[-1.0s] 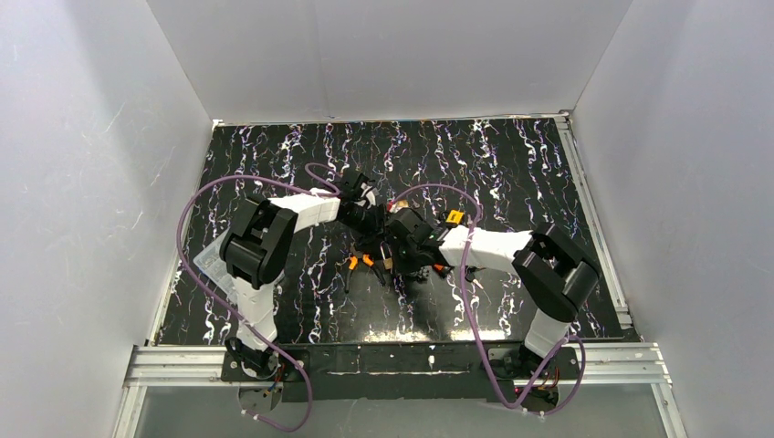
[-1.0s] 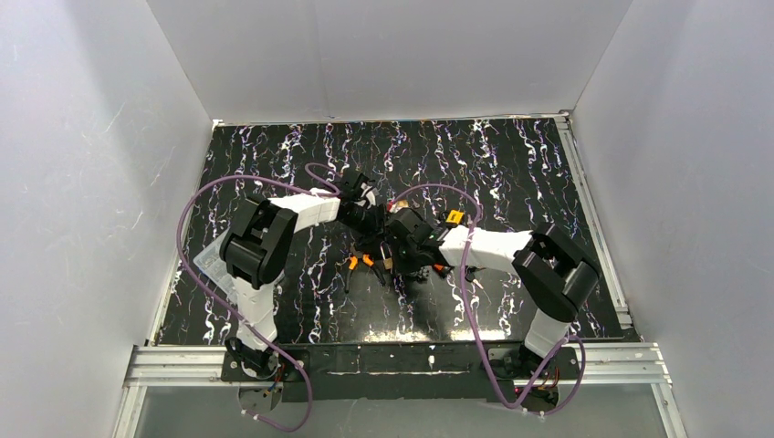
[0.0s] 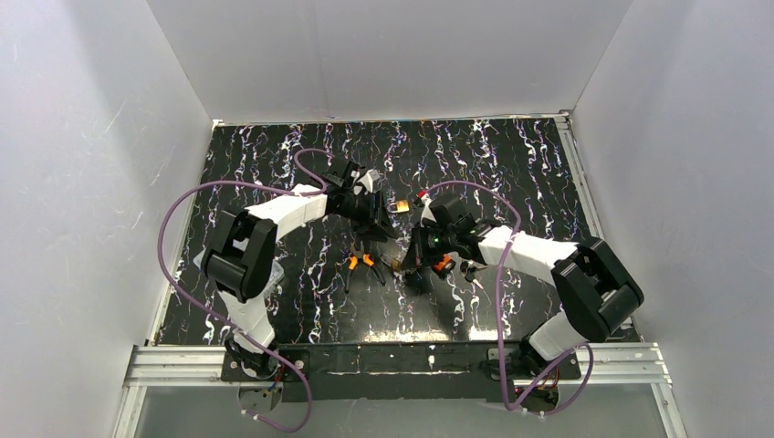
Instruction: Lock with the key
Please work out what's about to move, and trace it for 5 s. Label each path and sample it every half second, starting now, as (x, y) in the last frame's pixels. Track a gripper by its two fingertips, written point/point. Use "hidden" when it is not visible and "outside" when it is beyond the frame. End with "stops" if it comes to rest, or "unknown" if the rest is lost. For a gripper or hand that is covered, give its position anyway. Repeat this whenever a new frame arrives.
brass long-shackle padlock: (397, 264) (395, 269) (394, 273) (390, 273) (388, 273) (389, 274) (391, 275) (394, 273) (382, 247) (391, 248) (394, 257)
small keys on ring: (404, 275) (401, 281) (398, 286) hidden (393, 287) (393, 287) (395, 288) (398, 286) (409, 284) stops
robot's left gripper: (387, 240)/(396, 237) (382, 253)/(394, 243) (377, 251)/(393, 240) (378, 256)/(392, 250) (382, 263)/(394, 258) (382, 266)/(390, 263) (383, 267)/(386, 266) (384, 263)/(386, 263) (373, 241)/(374, 240) (383, 236)/(384, 235) (386, 254)/(392, 252)
robot's right gripper: (401, 266)/(401, 266) (402, 262)/(402, 262) (394, 276)/(403, 274) (395, 284)/(404, 281) (398, 282)/(398, 282) (399, 282)/(399, 282) (402, 282)/(402, 282) (403, 279)/(403, 279) (409, 279)/(409, 279) (409, 276)/(409, 276) (406, 275)/(416, 274)

